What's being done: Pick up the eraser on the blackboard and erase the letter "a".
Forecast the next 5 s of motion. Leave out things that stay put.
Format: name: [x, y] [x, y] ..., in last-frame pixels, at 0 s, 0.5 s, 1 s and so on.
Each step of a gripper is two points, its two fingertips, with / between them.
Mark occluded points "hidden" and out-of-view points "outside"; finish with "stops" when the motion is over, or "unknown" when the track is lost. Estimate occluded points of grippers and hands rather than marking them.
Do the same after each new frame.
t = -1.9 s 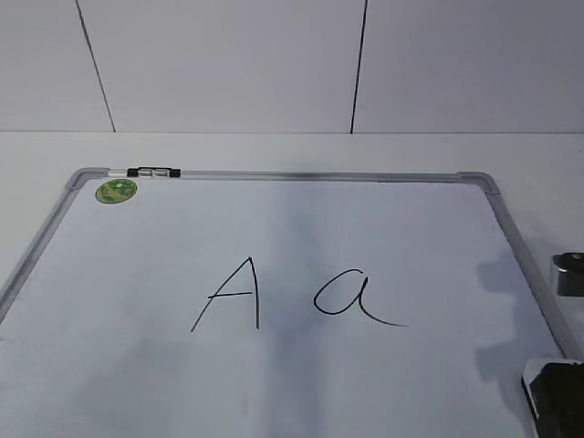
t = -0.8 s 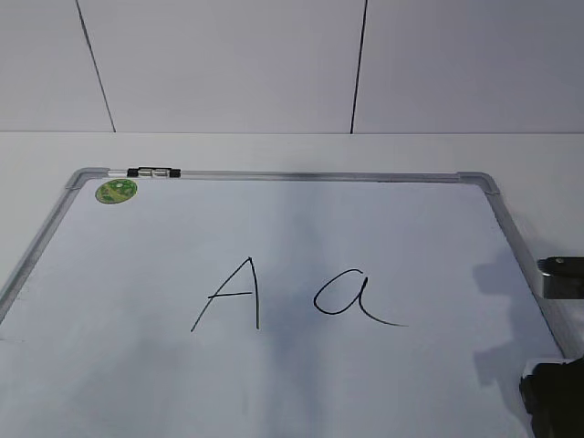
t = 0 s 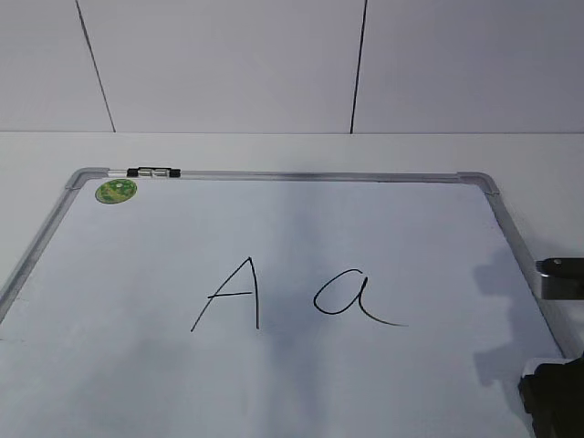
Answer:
white board eraser: [580, 422] [582, 384] [582, 320] [582, 310] stops
robot's left gripper: outside outside outside outside outside/[17, 246] [20, 196]/[69, 202] [24, 227]/[67, 227] [47, 242]/[74, 242] [52, 248]/[76, 247] [59, 256]/[77, 255] [63, 257]/[76, 256]
robot's right gripper: outside [570, 406]/outside outside outside stops

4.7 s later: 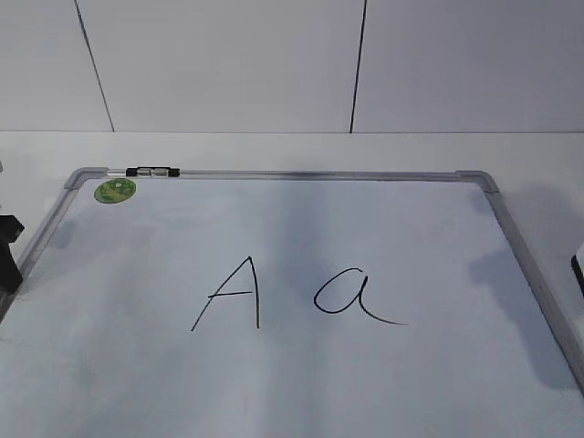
white board eraser: [582, 309] [582, 309] [582, 309] [557, 300] [477, 293] [396, 305] [355, 315] [353, 316] [389, 288] [380, 292] [348, 314]
robot's left gripper: [59, 255]/[76, 253] [64, 260]/[77, 259] stops
robot's right gripper: outside outside outside outside [430, 290]/[484, 268] [354, 295]/[400, 274] [321, 317]/[365, 292] [321, 322]/[363, 294] [356, 288]/[399, 265] [364, 284]/[407, 264] [307, 322]/[350, 295]

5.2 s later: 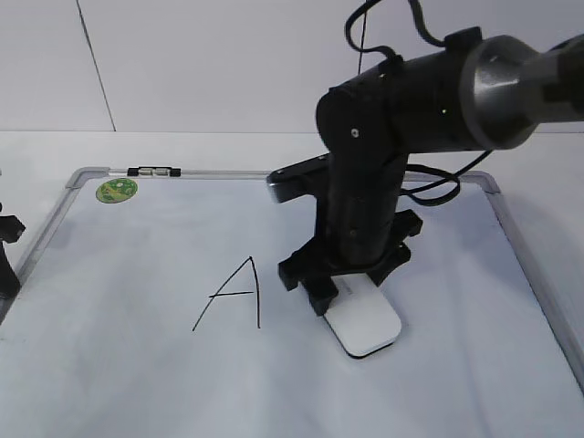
white board eraser: [351, 308] [411, 269] [387, 236] [395, 208] [475, 215] [519, 272] [523, 275] [536, 273] [533, 275] [523, 278] [520, 286]
robot's right gripper: [320, 311]/[363, 285] [385, 270]/[429, 255] [331, 306]/[375, 283] [354, 199]/[404, 179] [443, 217]/[495, 201] [486, 270]/[541, 260] [488, 271]/[542, 263] [501, 267]/[557, 258] [509, 276]/[566, 265] [480, 274]/[534, 267] [487, 285]/[540, 276]

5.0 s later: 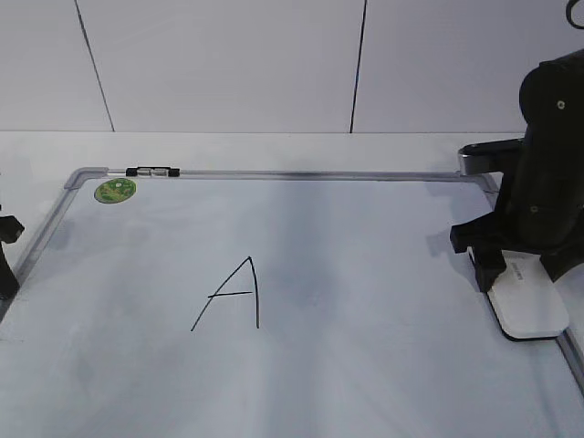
robot's left gripper: [66, 260]/[68, 260] [66, 260]/[68, 260] [66, 260]/[68, 260] [66, 260]/[68, 260] [66, 260]/[68, 260] [66, 260]/[68, 260] [59, 230]/[78, 229] [28, 174]/[65, 171] outside/[42, 79] outside outside
robot's right gripper: [486, 284]/[539, 275] [498, 285]/[551, 273] [486, 283]/[539, 274] [485, 285]/[540, 275] [482, 267]/[538, 257] [507, 218]/[569, 206] [533, 189]/outside [532, 196]/outside outside outside outside

